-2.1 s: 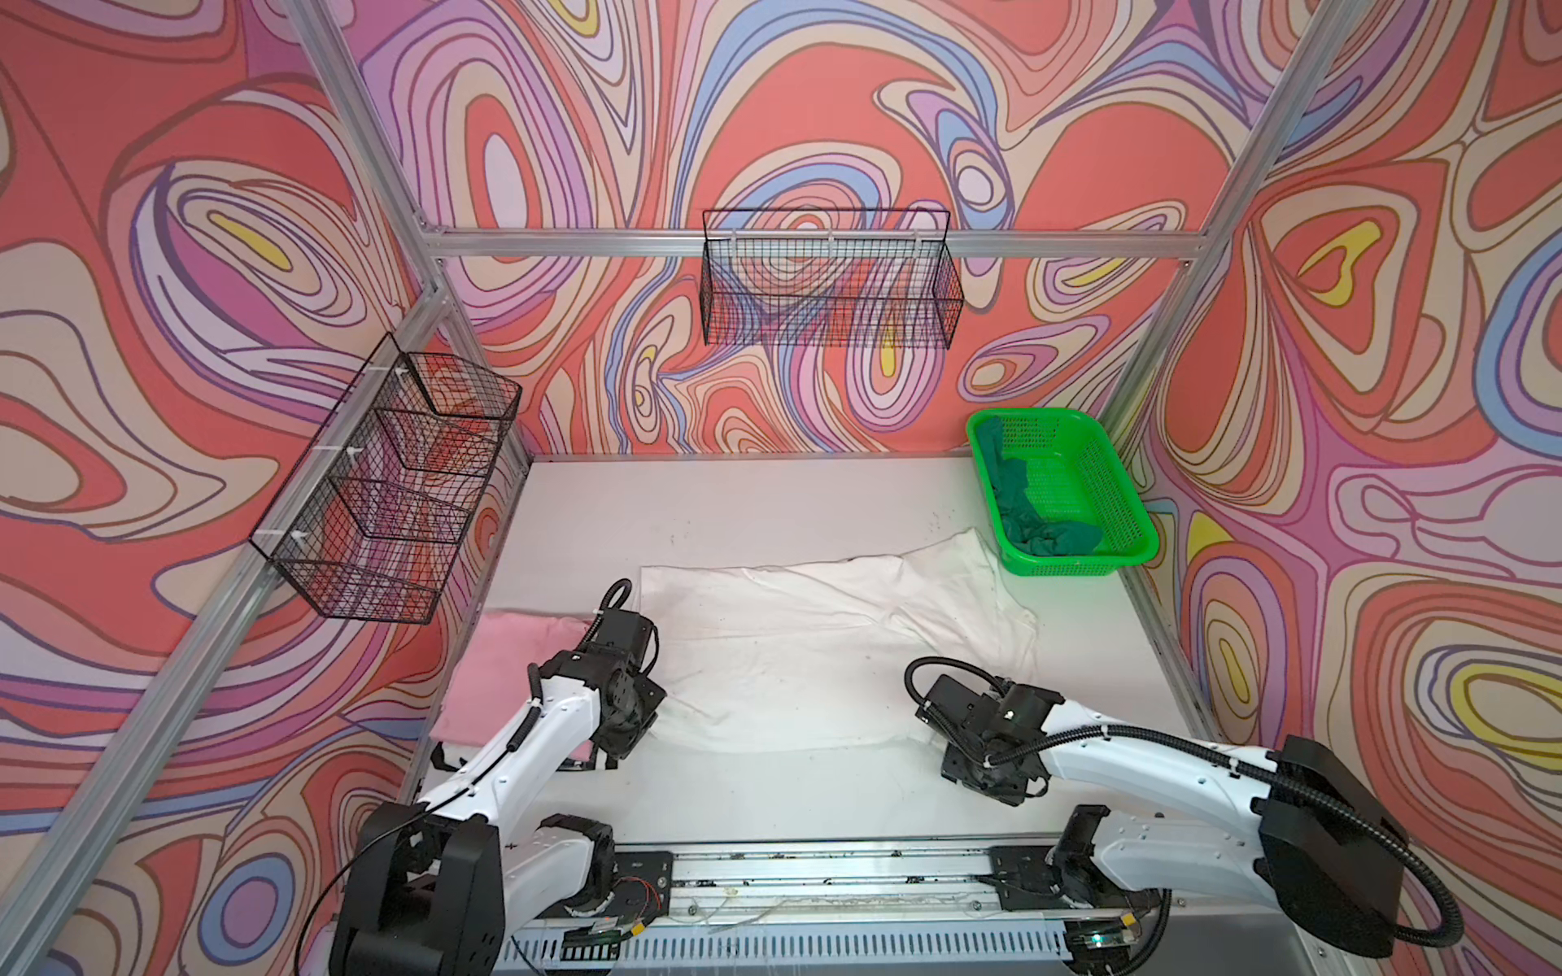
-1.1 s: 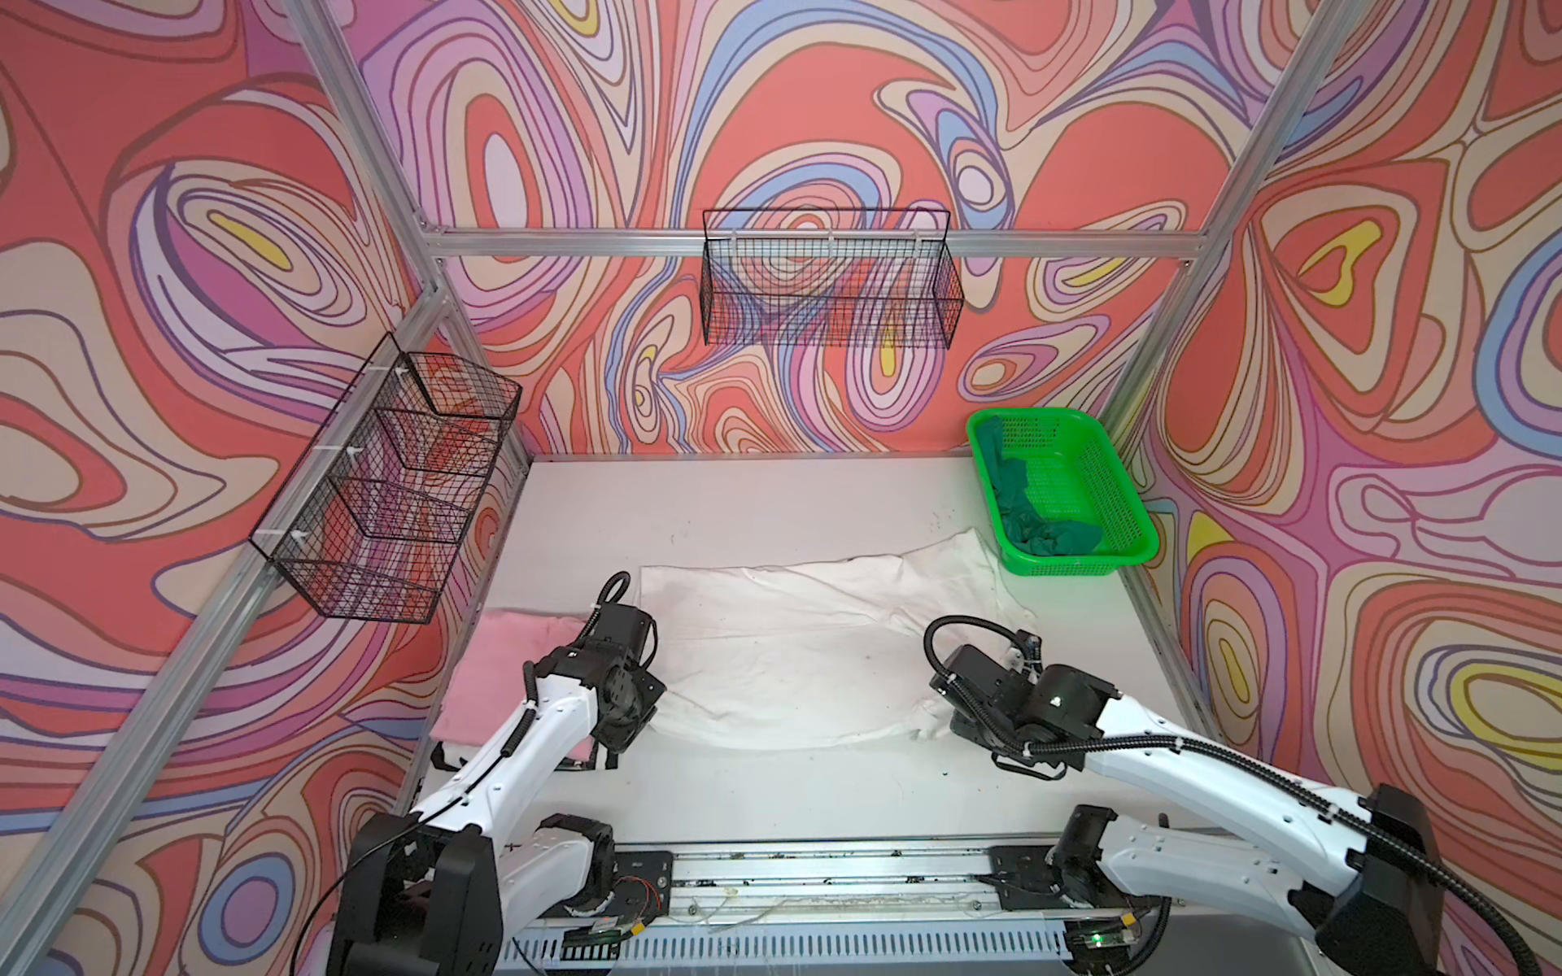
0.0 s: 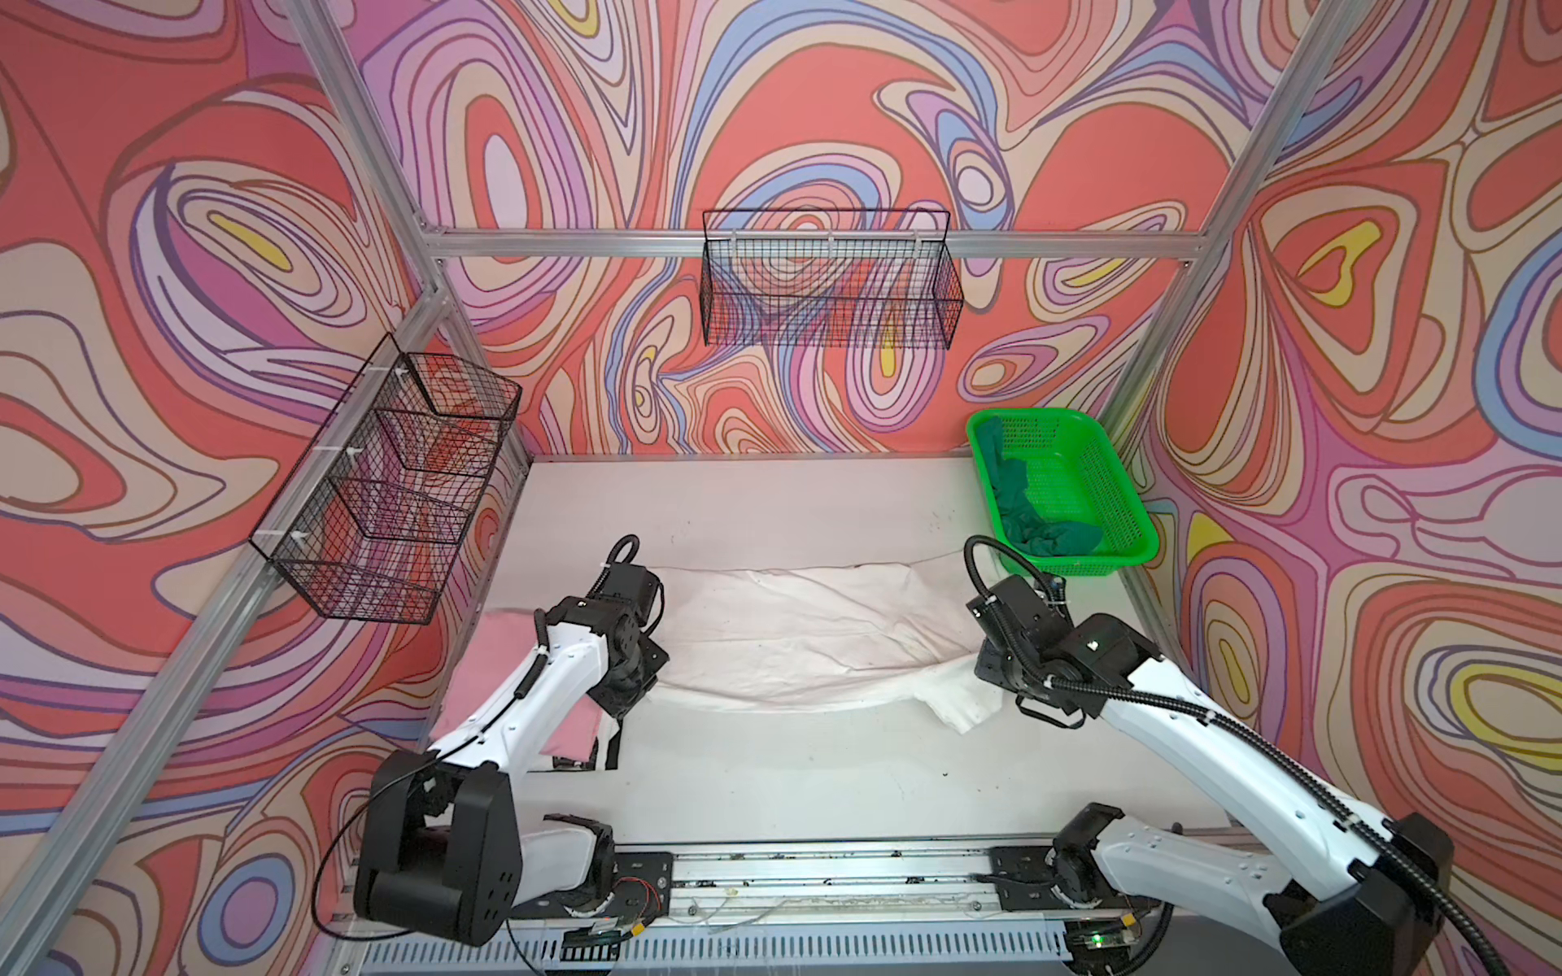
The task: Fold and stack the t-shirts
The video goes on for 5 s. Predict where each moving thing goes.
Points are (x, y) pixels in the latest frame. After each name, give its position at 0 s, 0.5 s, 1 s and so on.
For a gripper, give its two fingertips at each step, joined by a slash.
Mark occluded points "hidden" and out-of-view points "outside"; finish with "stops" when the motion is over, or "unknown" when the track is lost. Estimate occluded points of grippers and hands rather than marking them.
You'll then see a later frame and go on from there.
robot's left gripper: (637, 690)/(638, 689) (642, 667)/(643, 666) (645, 656)/(649, 653) (642, 649)/(642, 648) (640, 640)/(646, 636) (631, 633)/(644, 624) (610, 624)/(652, 590) (602, 641)/(656, 602) (603, 652)/(660, 619) stops
robot's right gripper: (1007, 662)/(1007, 662) (990, 627)/(990, 627) (974, 615)/(974, 615) (976, 609)/(976, 609) (972, 609)/(972, 609) (967, 610)/(967, 610) (953, 593)/(983, 603) (954, 616)/(986, 632) (947, 630)/(960, 639) (939, 588)/(939, 588) (919, 572)/(929, 578)

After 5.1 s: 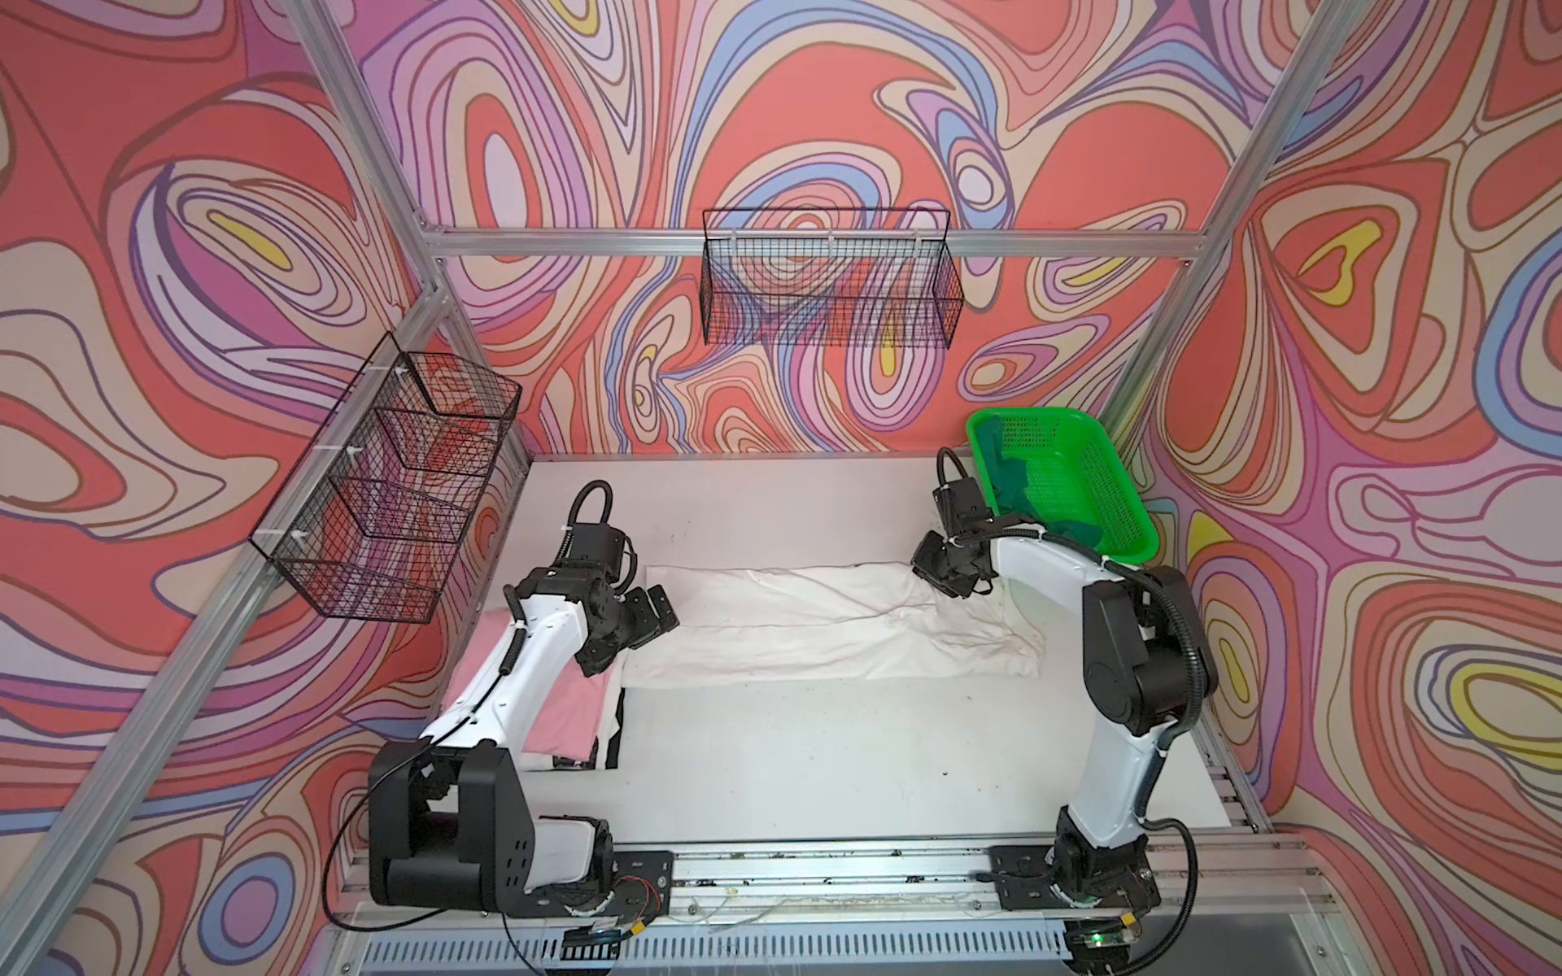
white t-shirt: (827, 625) (827, 625) (827, 625) (827, 625) (827, 623) (827, 618) (824, 605) (818, 592) (813, 590) stops
robot's left gripper: (613, 655)/(670, 623) (616, 656)/(672, 623) (617, 656)/(672, 623) (618, 656)/(673, 623) (652, 672)/(705, 640) (663, 700)/(715, 666) (672, 714)/(724, 679) (685, 710)/(742, 682) (664, 623)/(722, 608) (664, 663)/(720, 644) (690, 685)/(746, 665)
robot's right gripper: (917, 570)/(932, 580) (920, 573)/(944, 587) (883, 579)/(904, 588) (878, 564)/(900, 574) (962, 613)/(987, 627) (954, 621)/(978, 633) (940, 590)/(963, 601) (921, 558)/(943, 567) (921, 559)/(943, 568) (920, 558)/(943, 567) (907, 532)/(929, 542)

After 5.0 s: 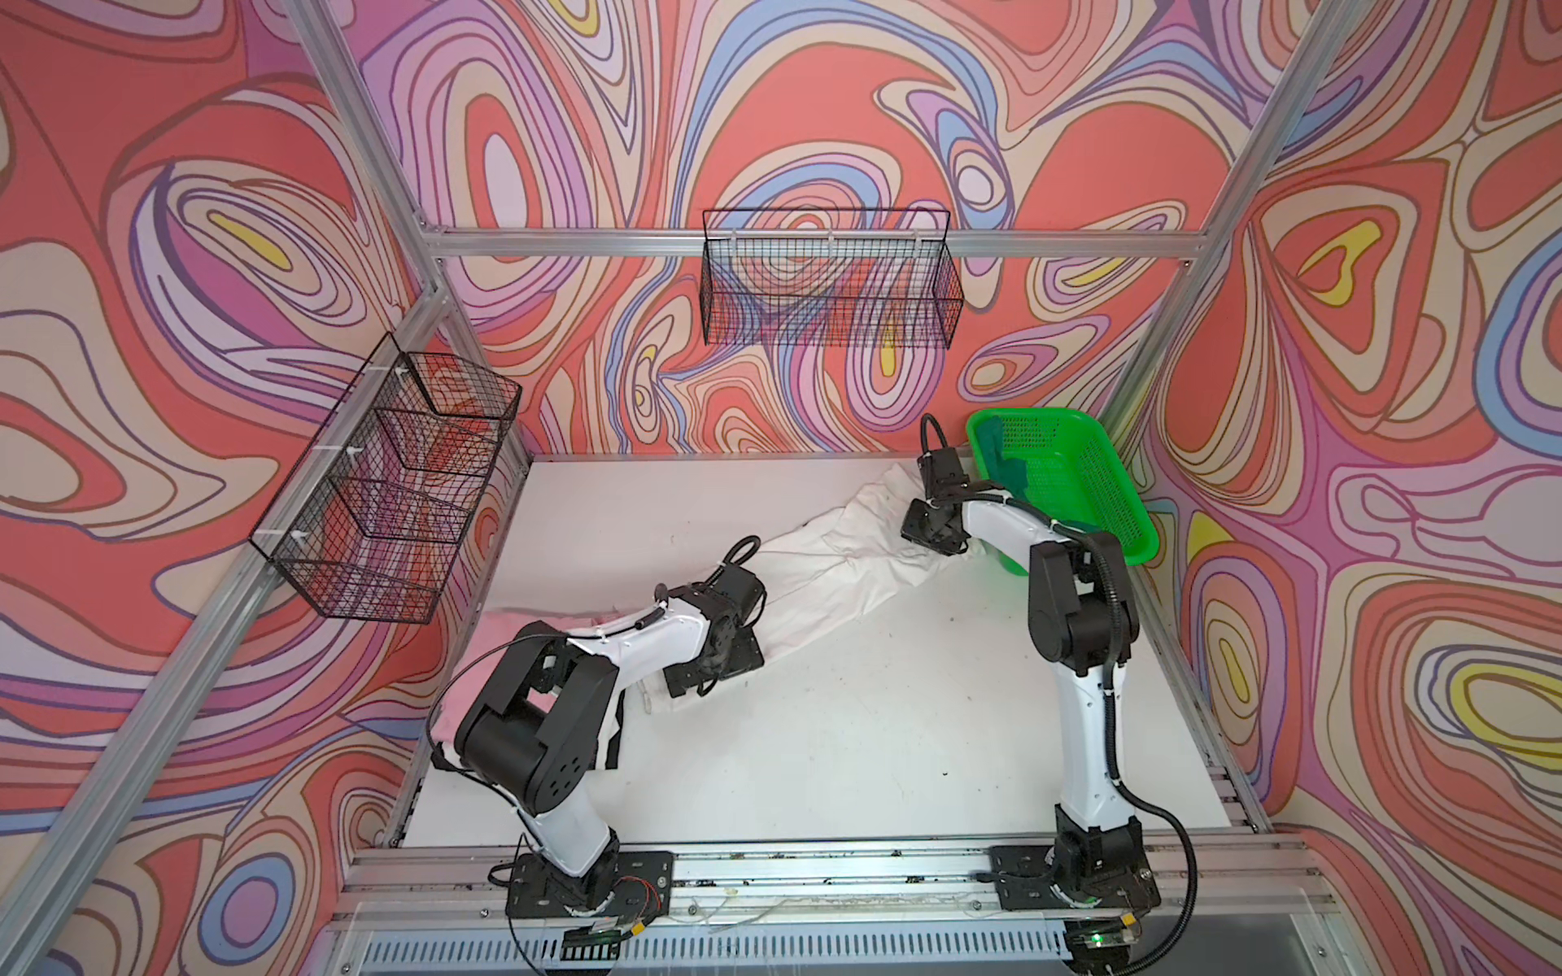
white t-shirt: (805, 588) (793, 600) (823, 642) (827, 644) (830, 639) (834, 634) (833, 631) (831, 631) (828, 630) (827, 630) (837, 645)
robot's left gripper: (690, 685)/(746, 665) (741, 736)/(800, 717) (826, 780)/(889, 764) (746, 733)/(807, 714) (709, 763)/(769, 740) (722, 764)/(776, 731) (742, 811)/(797, 779) (691, 750)/(748, 718) (678, 744)/(735, 716) (674, 757)/(730, 728) (686, 779)/(738, 746)
robot's right gripper: (907, 532)/(929, 541) (887, 514)/(909, 520) (867, 502)/(892, 508) (864, 503)/(890, 511) (865, 525)/(889, 532) (863, 500)/(886, 507) (855, 493)/(878, 501) (834, 539)/(860, 542) (828, 746)/(853, 744) (836, 783)/(858, 783) (864, 800)/(887, 801)

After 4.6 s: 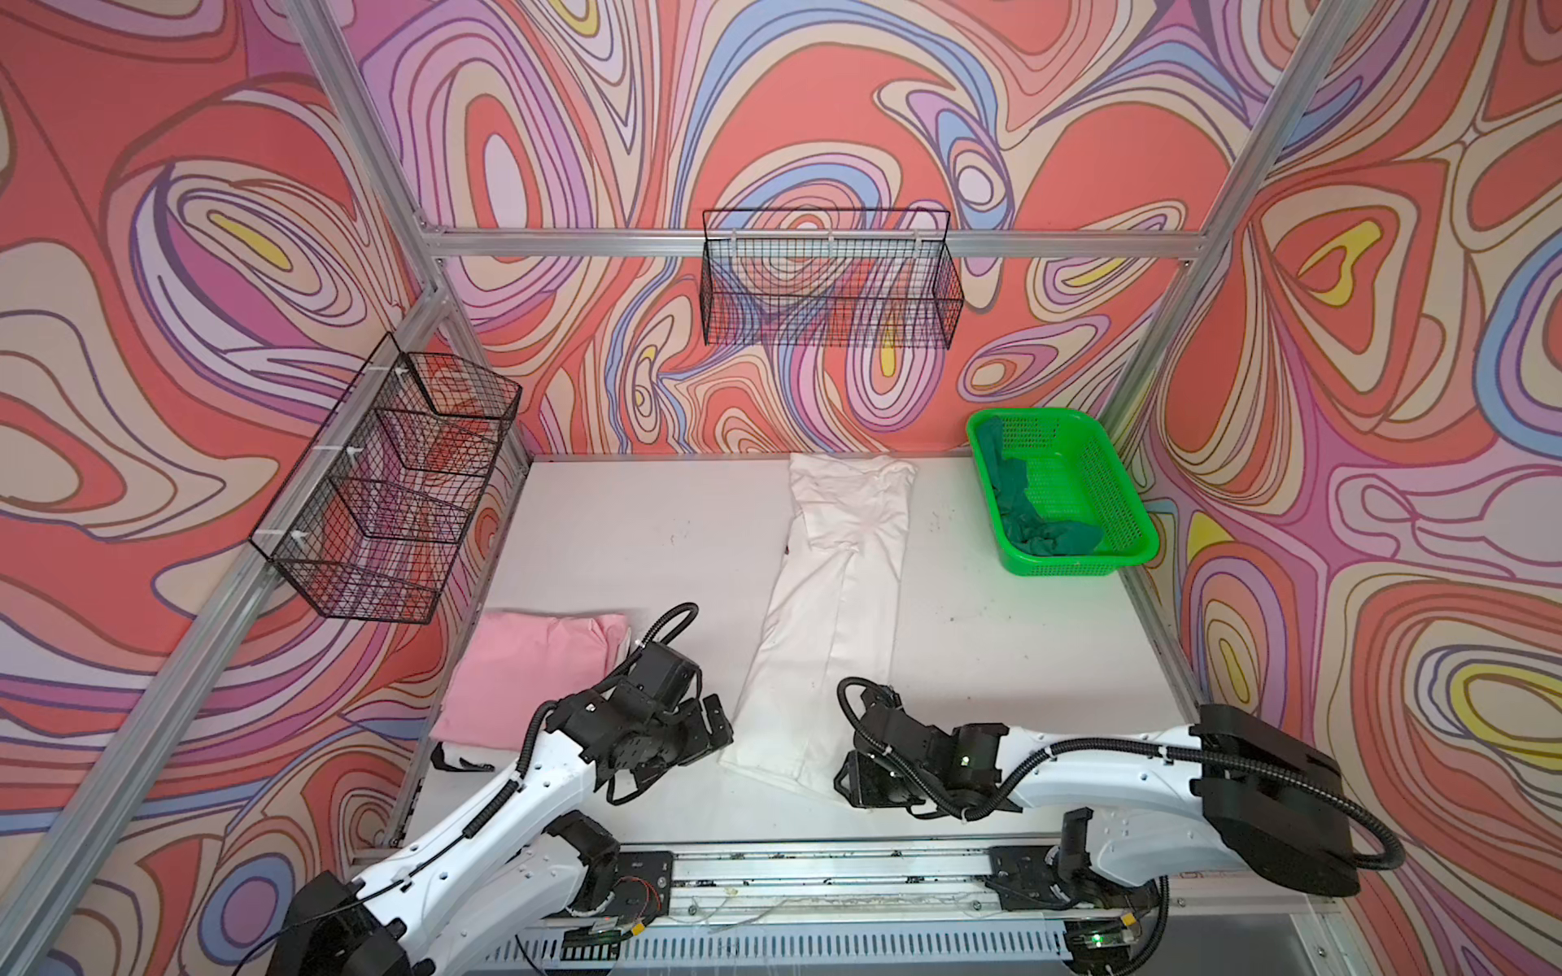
white t-shirt: (827, 630) (840, 649) (848, 657) (849, 659) (849, 659) (849, 653) (848, 645) (847, 634) (849, 600) stops
robot's left gripper: (675, 759)/(731, 730) (691, 779)/(742, 746) (713, 801)/(766, 773) (741, 802)/(786, 780) (775, 799)/(802, 787) (796, 797)/(797, 797) (789, 798)/(791, 797) (788, 755)/(790, 754) (793, 692)/(795, 691) (806, 646)/(807, 645) (810, 610)/(812, 609)
robot's right gripper: (837, 786)/(859, 786) (874, 803)/(897, 805) (920, 792)/(953, 800) (920, 814)/(947, 823) (914, 816)/(932, 822) (923, 821)/(923, 821) (922, 806)/(922, 806) (914, 761)/(914, 762) (921, 692)/(921, 692) (918, 641)/(918, 641) (913, 611)/(913, 611)

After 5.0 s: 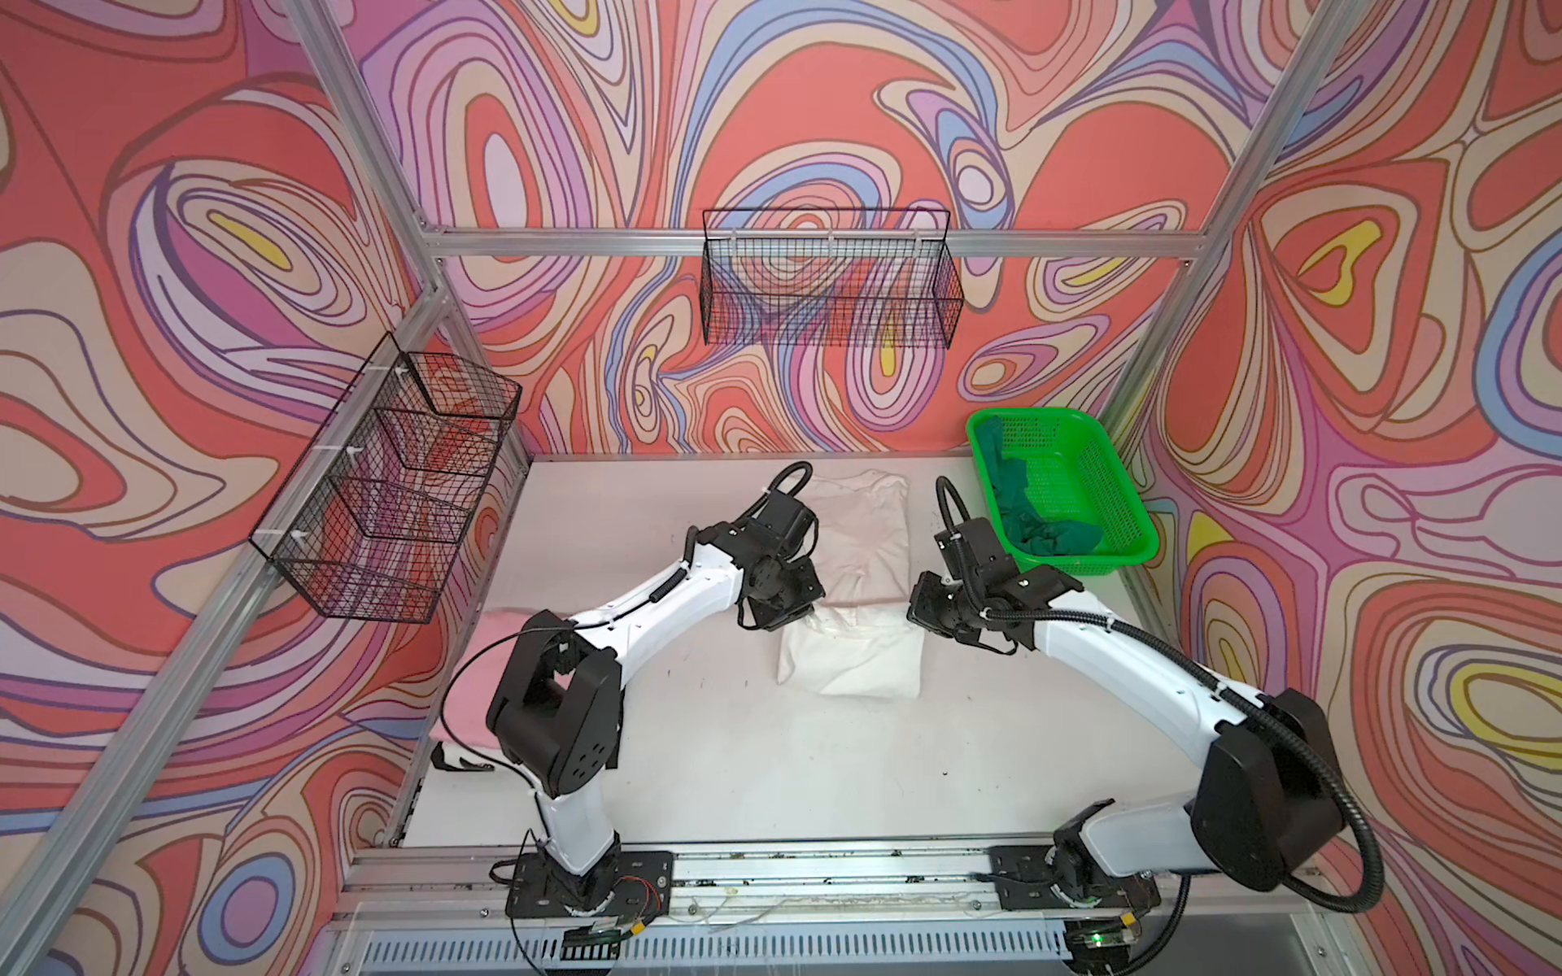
white t-shirt: (852, 588) (852, 582) (851, 580) (850, 579) (849, 578) (849, 580) (849, 588) (849, 597) (853, 636) (843, 664) (840, 670)
robot's left gripper: (810, 610)/(812, 609) (810, 587)/(812, 586) (806, 583)/(808, 582) (804, 583)/(813, 577) (802, 569)/(822, 557) (790, 554)/(816, 535) (809, 617)/(834, 595) (805, 645)/(827, 623) (807, 717)/(829, 696) (779, 726)/(809, 702) (797, 774)/(830, 751)
robot's right gripper: (913, 611)/(913, 611) (910, 590)/(910, 590) (903, 588)/(903, 588) (902, 584)/(902, 584) (895, 566)/(907, 574) (888, 540)/(906, 551) (870, 608)/(886, 618) (875, 635)/(890, 645) (882, 705)/(899, 715) (903, 721)/(922, 732) (869, 778)/(889, 786)

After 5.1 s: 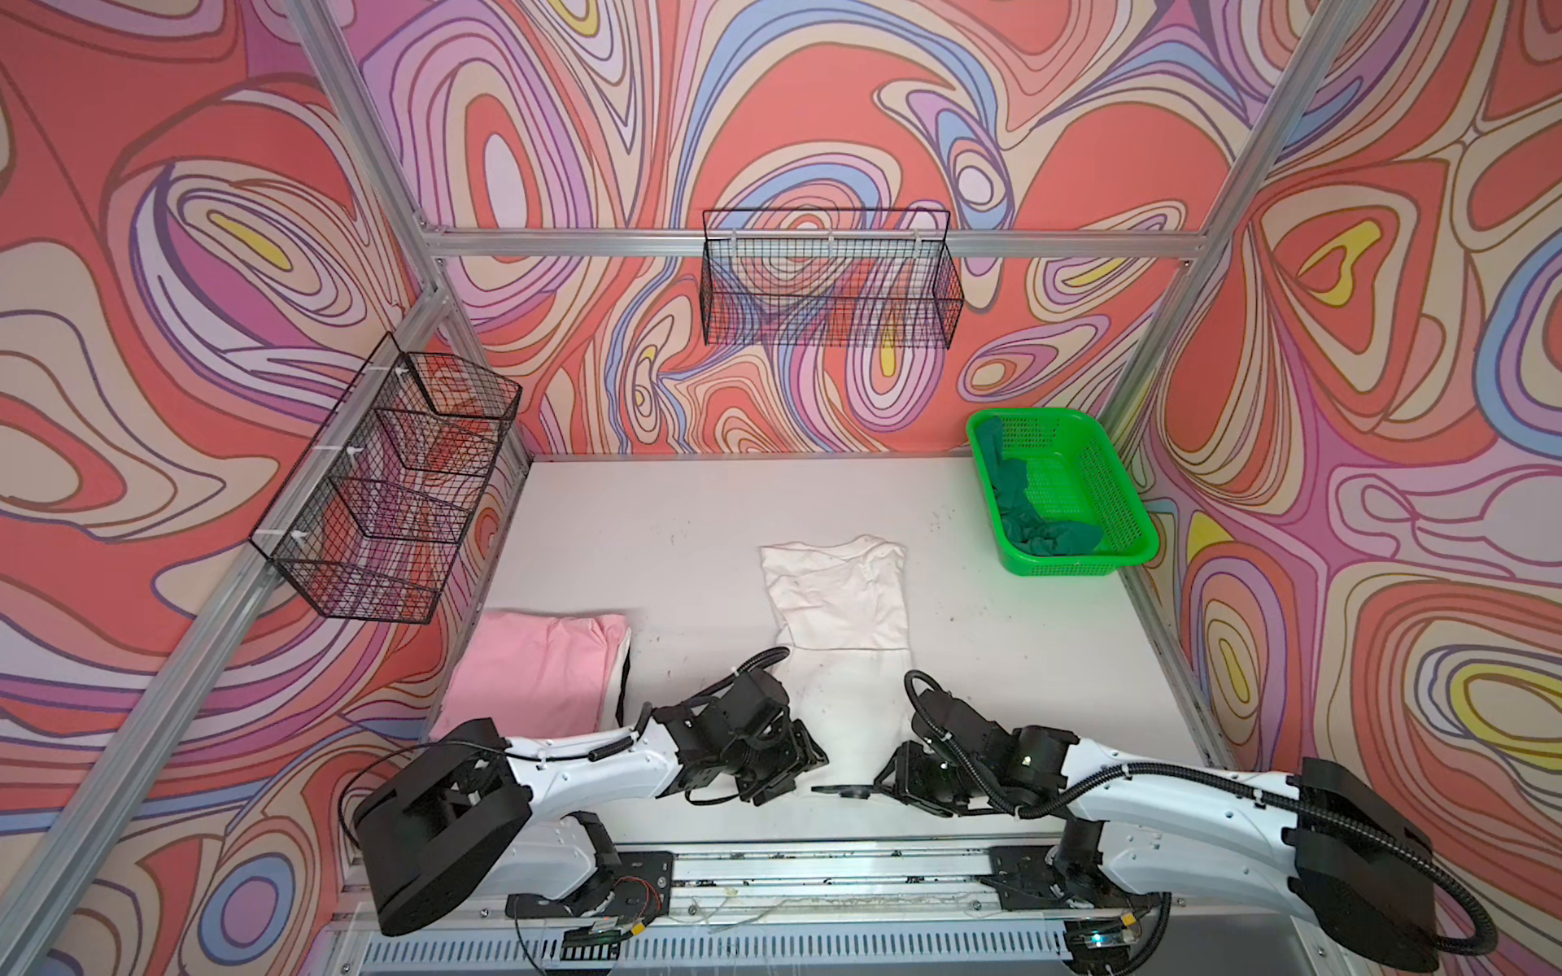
white t-shirt: (840, 671) (840, 671) (840, 671) (840, 671) (840, 671) (840, 671) (841, 665) (838, 651) (838, 632) (840, 614) (842, 605)
robot's left gripper: (796, 784)/(828, 761) (783, 771)/(824, 748) (735, 802)/(785, 781) (748, 806)/(790, 789) (775, 800)/(799, 789) (788, 792)/(794, 790) (782, 783)/(784, 782) (779, 752)/(781, 751) (778, 674)/(779, 673) (797, 635)/(798, 634) (797, 599)/(798, 598)
robot's right gripper: (875, 785)/(896, 793) (886, 768)/(908, 777) (910, 779)/(941, 790) (907, 783)/(933, 793) (904, 782)/(921, 787) (909, 783)/(912, 785) (908, 783)/(908, 783) (903, 744)/(903, 744) (908, 664)/(908, 664) (906, 617)/(906, 617) (895, 572)/(895, 572)

